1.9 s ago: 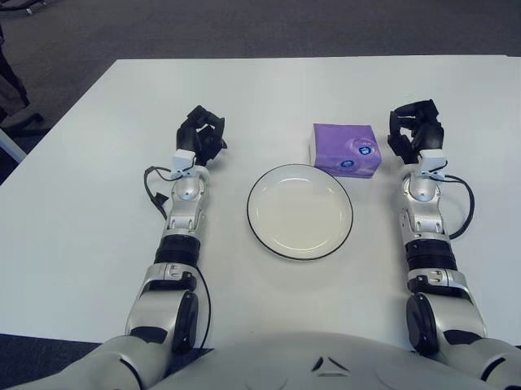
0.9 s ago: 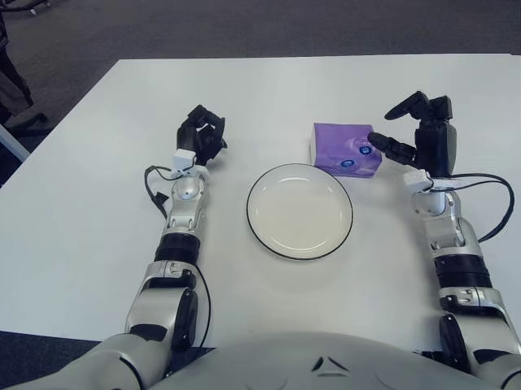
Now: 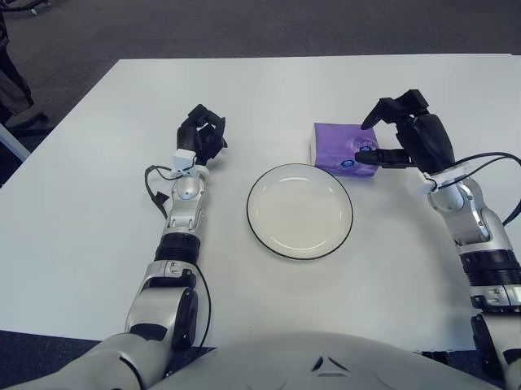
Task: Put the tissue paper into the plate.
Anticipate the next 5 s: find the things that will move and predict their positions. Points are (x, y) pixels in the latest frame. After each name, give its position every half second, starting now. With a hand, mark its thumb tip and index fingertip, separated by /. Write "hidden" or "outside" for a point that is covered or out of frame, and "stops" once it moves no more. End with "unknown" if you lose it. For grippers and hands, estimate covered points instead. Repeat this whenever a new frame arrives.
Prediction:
purple tissue pack: (345, 150) (345, 150) (345, 150) (345, 150) (345, 150) (345, 148) (345, 147) (351, 145) (361, 143) (368, 142) (373, 142)
right robot hand: (356, 157)/(362, 128) (350, 159)/(349, 112) (345, 159)/(338, 99) (344, 157)/(334, 100) (344, 158)/(332, 108) (345, 162)/(333, 115) (345, 161)/(335, 115) (350, 163)/(341, 115) (359, 165)/(352, 117) (366, 162)/(360, 122) (372, 160)/(367, 123)

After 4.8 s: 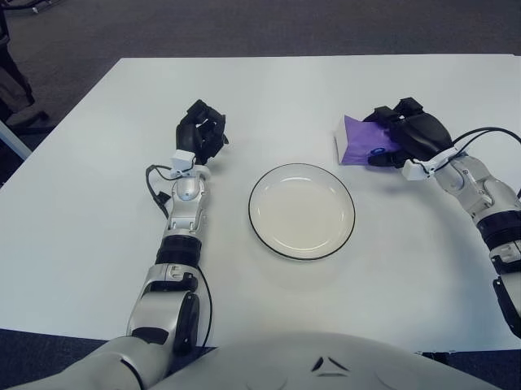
purple tissue pack: (370, 142) (378, 141) (375, 123) (363, 111) (345, 115) (335, 138) (322, 164) (317, 176) (311, 188) (298, 194) (300, 202)
right robot hand: (368, 161)/(363, 123) (377, 158)/(372, 124) (375, 140)/(378, 103) (363, 131)/(372, 92) (346, 142)/(357, 94) (335, 167)/(333, 125) (333, 192)/(321, 156) (331, 201)/(316, 165) (330, 210)/(311, 175) (321, 209)/(305, 173) (321, 205)/(283, 148)

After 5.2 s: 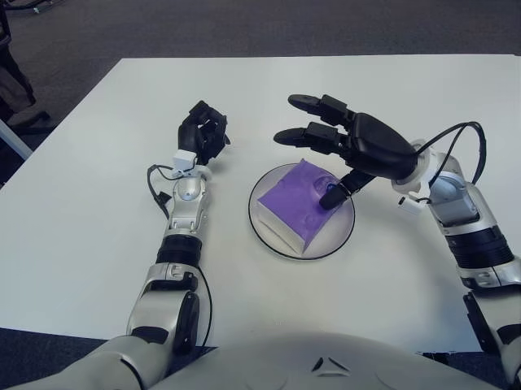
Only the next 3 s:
right robot hand: (321, 204)/(274, 138) (329, 196)/(284, 123) (343, 182)/(308, 104) (362, 159)/(354, 81) (367, 150)/(382, 82) (375, 142)/(386, 102) (385, 133)/(386, 116)

